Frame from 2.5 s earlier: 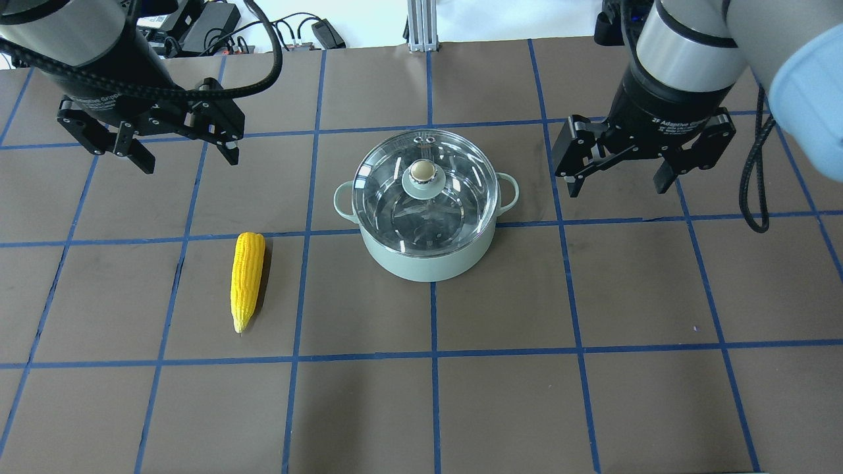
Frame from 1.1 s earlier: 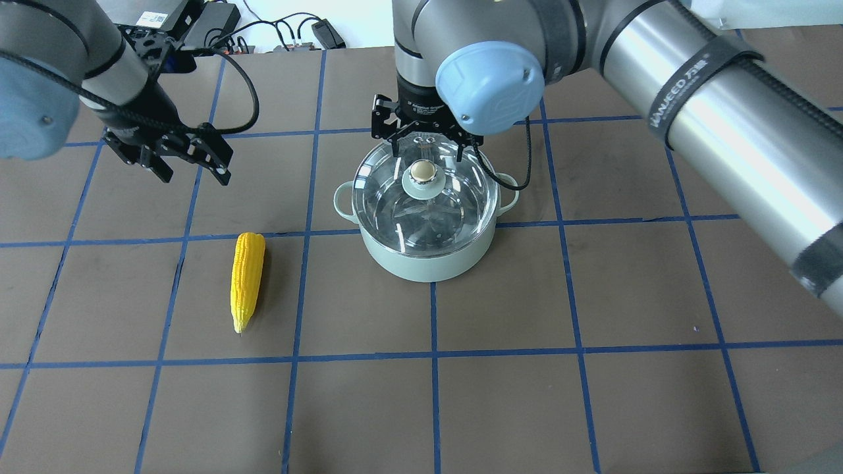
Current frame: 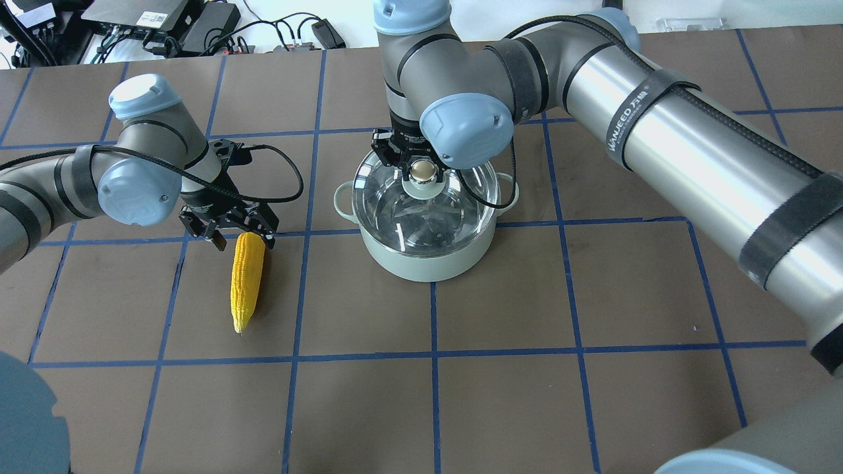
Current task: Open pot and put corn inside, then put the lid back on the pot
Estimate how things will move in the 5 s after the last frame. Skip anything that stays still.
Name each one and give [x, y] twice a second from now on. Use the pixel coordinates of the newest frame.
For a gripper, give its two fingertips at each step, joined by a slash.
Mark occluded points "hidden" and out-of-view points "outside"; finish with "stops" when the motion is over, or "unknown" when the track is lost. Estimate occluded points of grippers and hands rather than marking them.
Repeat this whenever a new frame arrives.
yellow corn cob: [246, 279] [246, 279] [246, 279] [242, 268] [230, 231] [267, 194] [340, 185] [388, 186] [406, 179] [414, 176] [422, 173]
glass pot lid: [425, 194] [423, 191] [454, 166] [580, 152] [622, 170] [639, 181] [639, 182] [641, 182] [641, 181] stops
robot's left gripper: [226, 248]/[271, 246] [226, 255]/[271, 254] [230, 261]/[271, 260] [240, 259]/[262, 259] [225, 224]/[243, 222] [248, 165]/[268, 162] [335, 155]/[356, 156] [387, 166]/[407, 166] [400, 147]/[420, 147] [411, 141]/[430, 141] [417, 139]/[437, 139]
robot's right gripper: [406, 177]/[442, 179] [409, 172]/[438, 174] [434, 145]/[468, 146] [589, 119]/[629, 119] [620, 142]/[662, 139] [622, 156]/[664, 153] [622, 157]/[664, 154] [625, 156]/[667, 152] [624, 155]/[666, 152] stops

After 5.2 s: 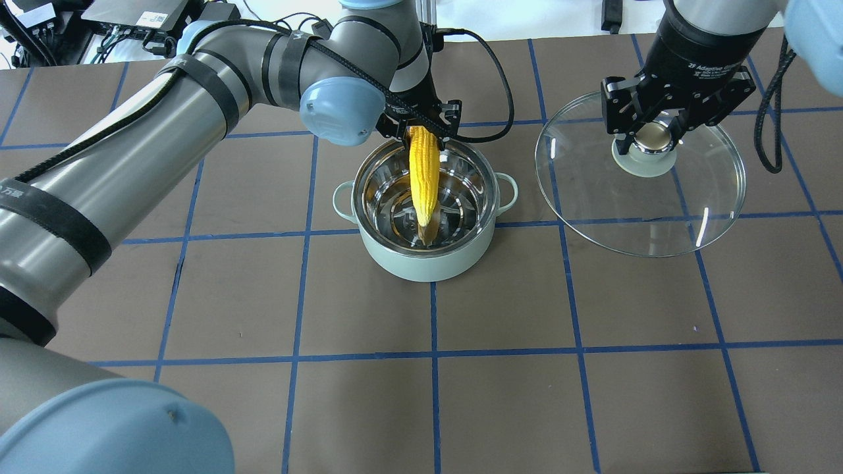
yellow corn cob: [424, 172] [430, 191] [433, 204] stops
glass pot lid: [640, 174] [636, 169] [603, 161] [502, 159] [437, 185] [424, 197] [423, 199] [423, 202] [422, 201] stops
robot's left gripper: [411, 147]/[440, 147] [395, 155]/[446, 155] [374, 141]/[430, 142] [258, 125]/[322, 125] [213, 119]/[281, 121] stops
robot's right gripper: [623, 149]/[665, 146] [624, 149]/[666, 146] [605, 134]/[645, 131] [476, 137]/[510, 137] [418, 166]/[449, 167] [407, 179]/[437, 179] [408, 183]/[437, 183] [409, 186]/[438, 186] [407, 181]/[436, 181] [404, 175]/[434, 175] [406, 173]/[435, 173]

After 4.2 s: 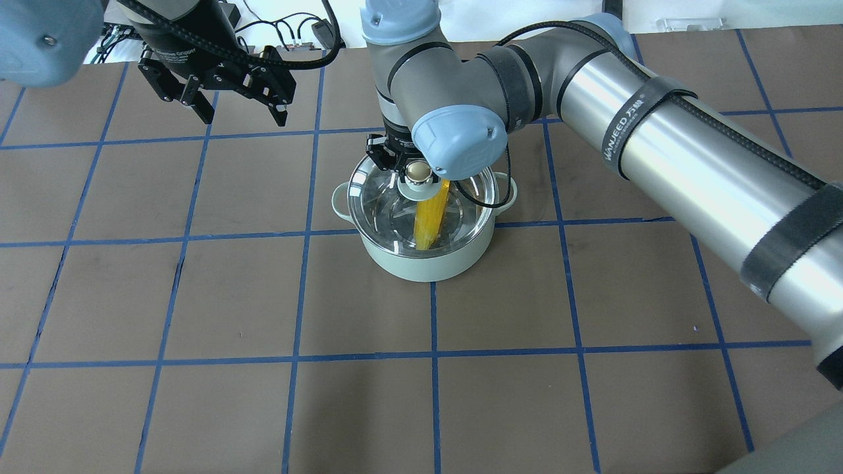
robot's right gripper: [406, 180]/[435, 179] [404, 174]/[434, 174] [407, 174]/[436, 173] [409, 176]/[438, 176] [410, 176]/[439, 175] [412, 177]/[441, 177] [413, 182]/[441, 181] [410, 184]/[440, 183] [402, 163]/[458, 162] [500, 126]/[569, 121] [597, 131]/[672, 122]

